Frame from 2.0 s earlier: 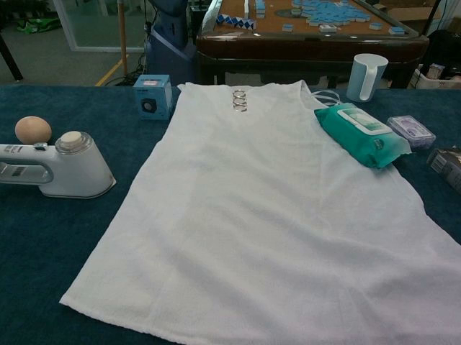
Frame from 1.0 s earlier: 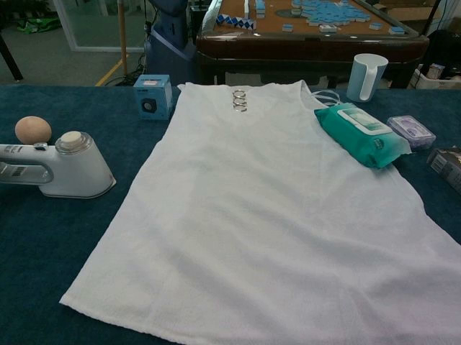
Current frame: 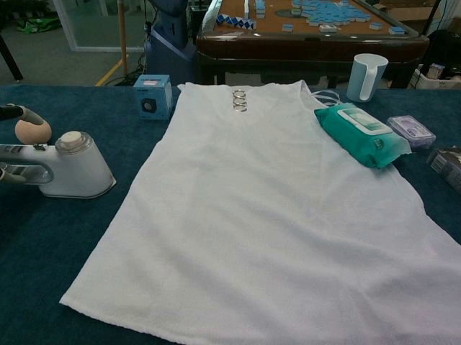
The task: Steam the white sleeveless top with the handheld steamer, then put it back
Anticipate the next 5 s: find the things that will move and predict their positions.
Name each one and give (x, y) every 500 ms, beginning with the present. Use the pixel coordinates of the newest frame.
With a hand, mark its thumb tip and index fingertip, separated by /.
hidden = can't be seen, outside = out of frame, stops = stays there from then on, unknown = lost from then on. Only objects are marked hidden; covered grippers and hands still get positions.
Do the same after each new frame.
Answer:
white handheld steamer: (58, 166) (58, 166) (58, 165) (58, 163) (58, 163) (67, 156) (73, 142) (98, 135) (146, 148) (182, 181) (197, 195)
left robot hand: (25, 180)/(43, 122) (29, 172)/(39, 130) (34, 168)/(41, 137) (39, 163)/(46, 139) (43, 162)/(49, 139) (54, 161)/(56, 140) (60, 149)/(58, 127) (86, 142)/(83, 116) (134, 151)/(134, 123) (169, 180)/(174, 151) (182, 191)/(189, 163)
right robot hand: outside outside outside outside outside outside outside (460, 205)/(398, 170) (450, 219)/(379, 197) (429, 239)/(356, 227) (422, 250)/(352, 238)

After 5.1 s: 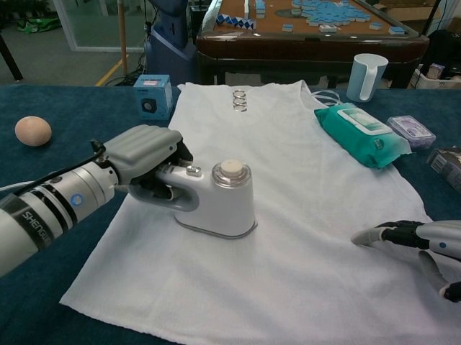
white handheld steamer: (199, 197) (196, 173) (190, 172) (191, 183) (215, 193) (192, 167) (159, 150) (191, 164) (234, 180) (257, 188) (242, 182)
left robot hand: (184, 193)/(191, 165) (182, 170)/(189, 145) (178, 168)/(184, 143) (179, 179)/(185, 152) (202, 188)/(210, 158) (181, 162)/(187, 137) (150, 148)/(154, 123) (180, 160)/(185, 136) (221, 175)/(228, 148) (242, 183)/(250, 154) (228, 175)/(236, 148)

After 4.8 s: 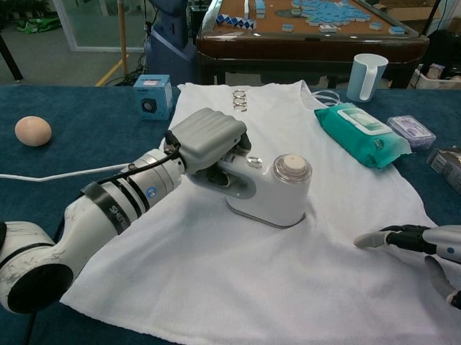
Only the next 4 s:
white handheld steamer: (254, 188) (224, 173) (193, 156) (151, 141) (110, 130) (84, 140) (72, 157) (71, 161) (71, 161)
left robot hand: (240, 180)/(248, 152) (211, 167)/(219, 142) (182, 151)/(187, 126) (140, 138)/(145, 114) (98, 132)/(100, 107) (70, 142)/(74, 115) (58, 160)/(61, 132) (50, 167)/(74, 101) (30, 176)/(56, 106)
right robot hand: (427, 257)/(354, 243) (425, 256)/(352, 243) (421, 254)/(349, 241) (421, 254)/(349, 240) (424, 246)/(350, 231) (418, 228)/(356, 186) (426, 193)/(380, 121) (437, 155)/(398, 81) (460, 139)/(424, 65)

